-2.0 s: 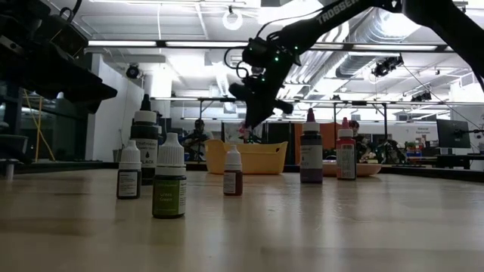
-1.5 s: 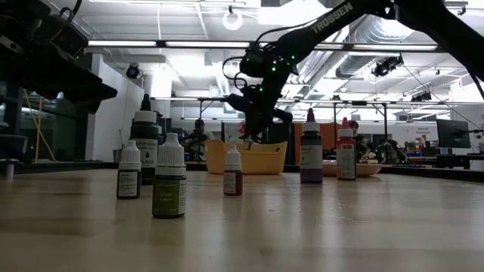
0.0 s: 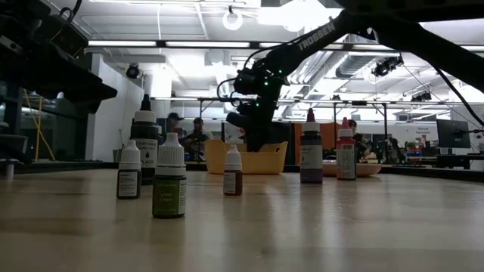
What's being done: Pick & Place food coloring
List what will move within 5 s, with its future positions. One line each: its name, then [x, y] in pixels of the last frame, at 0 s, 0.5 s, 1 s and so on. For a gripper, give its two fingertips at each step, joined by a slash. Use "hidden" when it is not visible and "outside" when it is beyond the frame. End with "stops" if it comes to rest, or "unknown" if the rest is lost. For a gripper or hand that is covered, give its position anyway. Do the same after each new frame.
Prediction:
robot's right gripper: [249, 153]/[252, 153] [247, 156]/[252, 157] [248, 157]/[253, 157] [247, 156]/[251, 157] [247, 154]/[251, 154] [248, 144]/[256, 145] [242, 82]/[251, 86] [251, 24]/[257, 33] outside outside outside/[209, 15]

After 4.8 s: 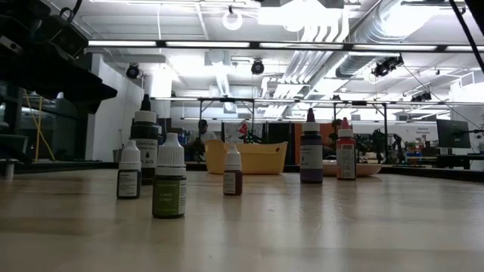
small dark bottle with white cap: [129, 172] [129, 172] [129, 172] [129, 172] [129, 172] [129, 172] [129, 172] [129, 172] [129, 172] [129, 172] [136, 162]
robot's right gripper: outside [180, 59]/[179, 79] [160, 113]/[154, 116] [143, 138]/[139, 138] [133, 154]/[131, 153] [129, 156]/[130, 154] [128, 155]/[129, 154] [126, 171]/[127, 169] [128, 170]/[129, 168] [131, 159]/[131, 158] [133, 156]/[133, 156]

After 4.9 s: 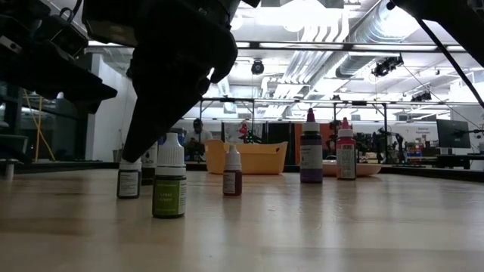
small dark bottle with white cap: [129, 172] [163, 123] [197, 75] [231, 27] [241, 63] [251, 98] [256, 122] [257, 138] hidden hidden hidden
robot's right gripper: [131, 159]/[132, 158] [145, 84]/[146, 87] [196, 9]/[197, 13] [231, 19]/[232, 21] [247, 45]/[248, 46] [257, 85]/[259, 86] [256, 127]/[259, 127] [253, 140]/[256, 140] [258, 148]/[261, 149] [257, 150]/[260, 150] [255, 153]/[258, 153]

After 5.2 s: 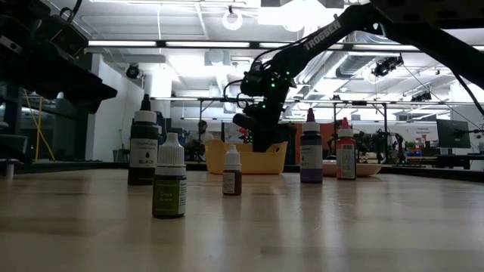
robot's right gripper: [255, 155]/[258, 155] [255, 155]/[259, 156] [256, 154]/[261, 154] [254, 124]/[258, 125] [253, 86]/[255, 88] [247, 36]/[247, 42] outside/[253, 2] outside [254, 48]/[242, 65] [211, 115]/[206, 128] [169, 154]/[174, 160]

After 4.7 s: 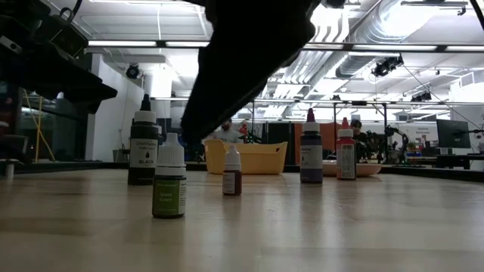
grass green food coloring bottle: [170, 178] [170, 178] [170, 178] [170, 178] [169, 178] [169, 178] [166, 179] [156, 147] [126, 18] hidden [196, 24]
robot's right gripper: [190, 130]/[189, 140] [166, 161]/[172, 165] [164, 160]/[172, 165] [169, 167]/[174, 170] [162, 163]/[169, 167] [163, 163]/[169, 167] [164, 163]/[169, 168] [158, 153]/[161, 156] outside outside [193, 13]/[195, 15]

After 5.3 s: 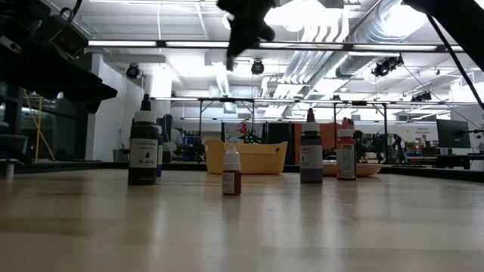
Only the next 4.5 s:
grass green food coloring bottle: [231, 60] [229, 122] [241, 137] hidden hidden hidden hidden hidden hidden hidden
robot's right gripper: [227, 55]/[229, 56] [227, 114]/[230, 114] [238, 135]/[241, 135] [250, 149]/[253, 149] [250, 156]/[253, 156] [249, 157]/[254, 158] [248, 157]/[253, 157] [248, 156]/[254, 156] [250, 154]/[256, 154] [247, 133]/[252, 134]

